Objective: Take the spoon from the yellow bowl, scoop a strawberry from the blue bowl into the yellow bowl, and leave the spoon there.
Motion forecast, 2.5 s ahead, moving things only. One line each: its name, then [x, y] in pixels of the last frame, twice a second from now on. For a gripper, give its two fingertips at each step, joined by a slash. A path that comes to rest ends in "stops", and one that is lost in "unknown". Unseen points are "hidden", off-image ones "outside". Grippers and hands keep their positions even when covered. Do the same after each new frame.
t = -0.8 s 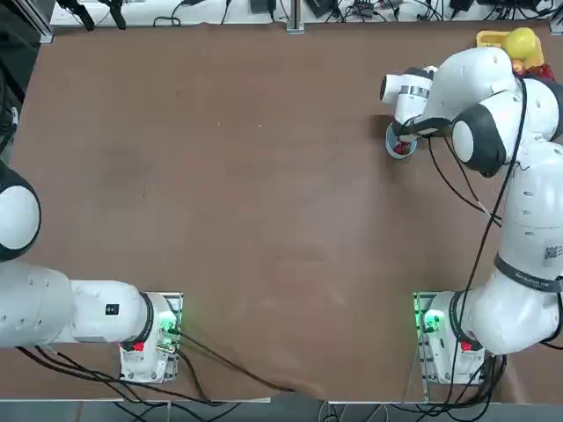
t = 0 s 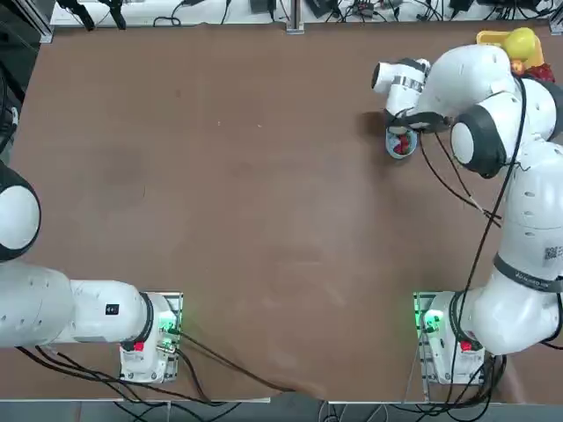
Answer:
light blue spoon: [393, 135] [424, 135] [455, 135] [479, 135] stops
red strawberry: [402, 142] [432, 145] [462, 148] [484, 150] stops
right gripper: [390, 130]/[400, 133] [417, 103]/[421, 100] [444, 76]/[442, 66] [464, 55]/[458, 41] outside outside

